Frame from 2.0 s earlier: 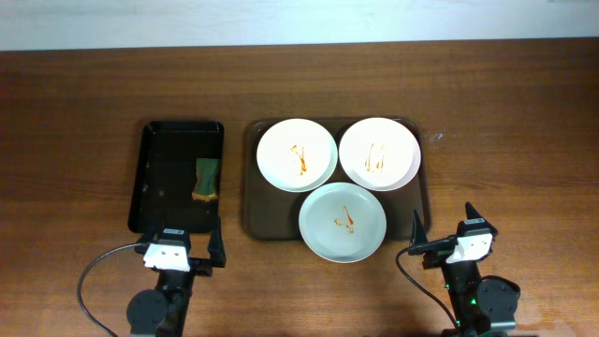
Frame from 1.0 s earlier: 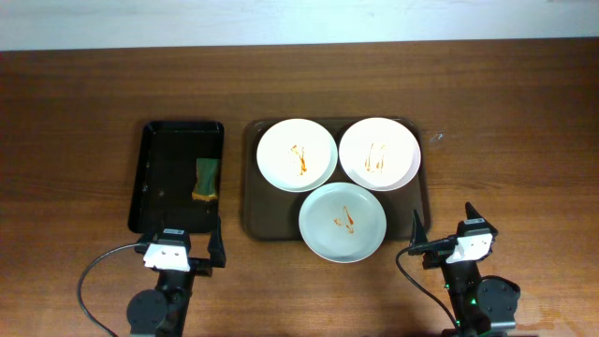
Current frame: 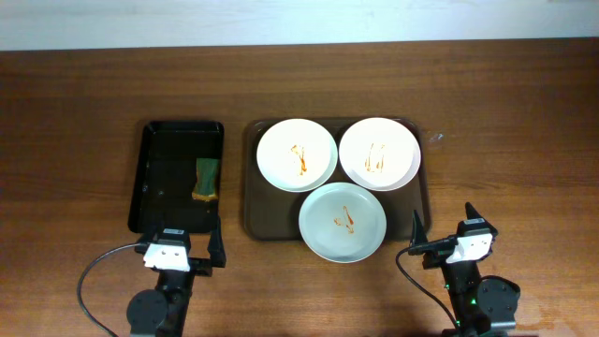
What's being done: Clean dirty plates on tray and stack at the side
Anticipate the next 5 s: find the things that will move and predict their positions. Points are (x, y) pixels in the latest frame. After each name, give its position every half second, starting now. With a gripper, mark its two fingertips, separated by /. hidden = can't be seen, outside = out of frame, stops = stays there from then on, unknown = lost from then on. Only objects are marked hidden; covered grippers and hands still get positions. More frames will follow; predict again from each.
green and yellow sponge: (206, 179) (206, 179) (206, 179) (206, 179) (206, 179) (206, 182) (205, 191) (204, 200) (203, 196) (202, 173) (198, 144)
robot's left gripper: (169, 214)/(218, 218) (166, 212)/(216, 214) (172, 185)/(220, 185) (177, 190)/(224, 190) (184, 178)/(214, 174) (203, 183)/(211, 182) (205, 203)/(205, 203) (205, 204)/(205, 204) (203, 198)/(203, 198) (200, 173)/(200, 173) (193, 149)/(193, 149)
robot's right gripper: (415, 211)/(464, 204) (415, 211)/(464, 205) (419, 217)/(467, 214) (397, 203)/(439, 196) (393, 204)/(430, 200) (393, 204)/(430, 200) (387, 214)/(414, 213) (377, 223)/(384, 223) (378, 219)/(379, 219) stops

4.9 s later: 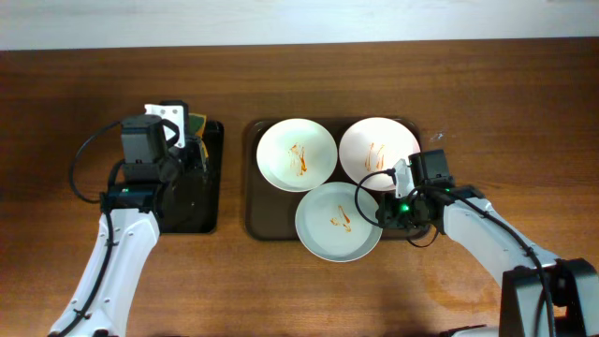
green and yellow sponge: (196, 137) (208, 171) (223, 176) (230, 174) (254, 161) (323, 184) (353, 211) (343, 212) (299, 196) (248, 180) (218, 174)
small black tray: (178, 176) (178, 176) (191, 177) (199, 177) stops
pale blue plate: (339, 222) (339, 222) (339, 222) (339, 222) (338, 221) (338, 220) (338, 219) (338, 218) (345, 208) (357, 194) (368, 173)
robot's left gripper: (193, 142)/(193, 142) (208, 177)/(208, 177) (229, 179)/(229, 179) (237, 180)/(237, 180) (229, 153)/(229, 153) (322, 188)/(322, 188) (353, 212)/(353, 212) (342, 220)/(342, 220) (311, 203)/(311, 203) (231, 179)/(231, 179) (214, 178)/(214, 178)
robot's right gripper: (378, 215)/(378, 215) (378, 215)/(378, 215) (378, 215)/(378, 215) (378, 215)/(378, 215) (377, 213)/(377, 213) (377, 212)/(377, 212) (377, 212)/(377, 212) (377, 213)/(377, 213) (377, 214)/(377, 214) (409, 179)/(409, 179) (390, 164)/(390, 164)

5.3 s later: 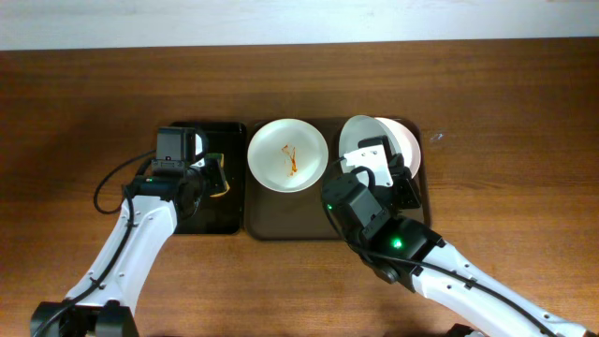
green and yellow sponge: (218, 174) (218, 174) (218, 174) (218, 174) (218, 176) (232, 176) (275, 174) (302, 187) (302, 184) (280, 183) (252, 178)
pale blue plate: (371, 155) (435, 157) (466, 169) (474, 182) stops
cream white plate: (287, 155) (287, 155) (287, 155) (287, 155) (287, 155) (289, 165) (291, 180) (291, 180) (291, 180) (291, 180) (308, 172)
robot's left gripper: (214, 178)/(214, 178) (214, 179)/(214, 179) (213, 179)/(213, 179) (213, 179)/(213, 179) (213, 180)/(213, 180) (216, 181)/(216, 181) (276, 178)/(276, 178) (305, 189)/(305, 189) (301, 190)/(301, 190) (279, 187)/(279, 187) (253, 173)/(253, 173)
robot's right gripper: (400, 157)/(400, 157) (480, 159)/(481, 160) (505, 190)/(515, 198) (417, 144)/(440, 147) (316, 165)/(330, 164) (326, 182)/(327, 182) (328, 186)/(329, 186) (329, 186)/(329, 186) (329, 186)/(329, 186) (329, 186)/(329, 186) (343, 172)/(343, 172)

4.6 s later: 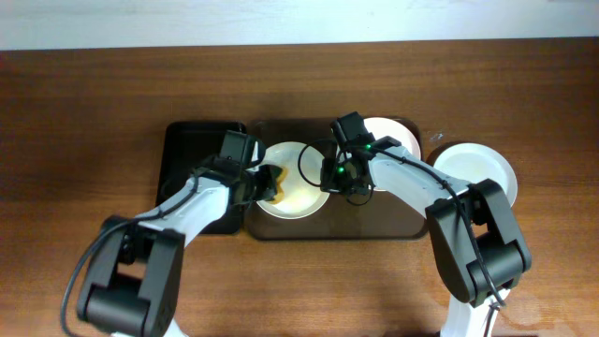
green and yellow sponge: (274, 183) (246, 177) (224, 179) (220, 180) (220, 180) (220, 180) (220, 180) (220, 180) (261, 170) (308, 172) (329, 187)
cream white plate: (291, 180) (312, 170) (321, 163) (354, 148) (446, 147) (472, 173) (474, 179) stops
pale pink plate: (379, 154) (379, 154) (379, 154) (379, 154) (379, 154) (379, 154) (379, 154) (379, 155) (343, 173) (322, 183) (322, 183)
robot's left gripper: (271, 187)/(271, 187) (242, 180)/(242, 180) (217, 180)/(217, 180) (216, 182)/(216, 182) (216, 183)/(216, 183) (216, 183)/(216, 183) (216, 183)/(216, 183) (216, 183)/(216, 183) (243, 175)/(243, 175) (311, 176)/(311, 176) (334, 194)/(334, 194)
robot's right gripper: (329, 186)/(329, 186) (353, 165)/(353, 165) (364, 153)/(365, 153) (383, 147)/(384, 147) (486, 163)/(486, 163) (512, 182)/(522, 191) (425, 159)/(442, 166) (406, 178)/(413, 182) (368, 186)/(368, 187) (360, 189)/(360, 189) (360, 189)/(360, 189)

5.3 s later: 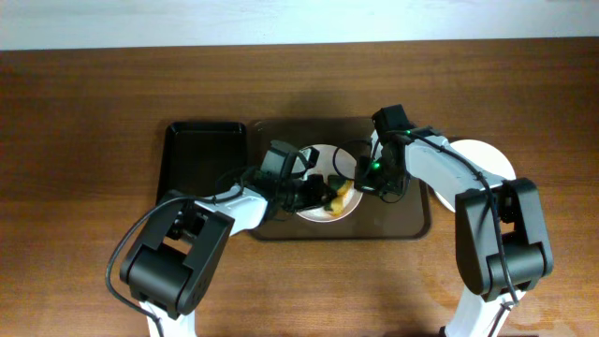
green and yellow sponge: (338, 196) (317, 181) (310, 188) (319, 194) (285, 174) (257, 174) (232, 179) (206, 184) (209, 173) (210, 172) (208, 178)
pale pink plate: (322, 183) (322, 183) (322, 183) (324, 182) (330, 179) (360, 168) (395, 156) (431, 144) (478, 167) (475, 180) (475, 180)
robot's left gripper: (335, 197)/(335, 197) (308, 187)/(308, 187) (309, 191)/(309, 191) (323, 200)/(323, 200) (288, 172)/(288, 172) (214, 185)/(214, 185) (203, 187)/(203, 187) (203, 185)/(203, 185) (203, 177)/(203, 177) stops
robot's right gripper: (360, 189)/(360, 189) (360, 190)/(360, 190) (360, 191)/(360, 191) (360, 191)/(360, 191) (364, 188)/(364, 188) (410, 151)/(411, 151) (396, 140)/(396, 140) (476, 156)/(476, 156) (499, 170)/(531, 193) (449, 167)/(476, 180) (447, 169)/(471, 180)

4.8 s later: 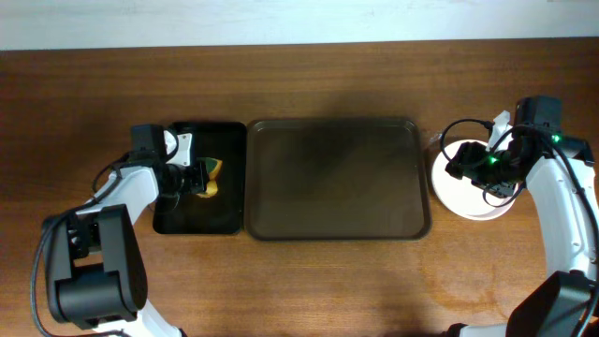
robot's left gripper: (209, 181)/(209, 181) (200, 168)/(200, 168) (198, 181)/(217, 177) (167, 208)/(210, 196) (161, 218)/(209, 212) (150, 224)/(202, 221) (150, 224)/(202, 221) (150, 224)/(202, 221) (150, 224)/(202, 221) (152, 225)/(204, 224) (160, 215)/(209, 216)
robot's right gripper: (446, 169)/(472, 180) (447, 169)/(471, 180) (446, 169)/(471, 180) (400, 173)/(441, 174) (416, 198)/(463, 196) (424, 215)/(475, 211) (435, 204)/(491, 195) (420, 209)/(469, 206) stops

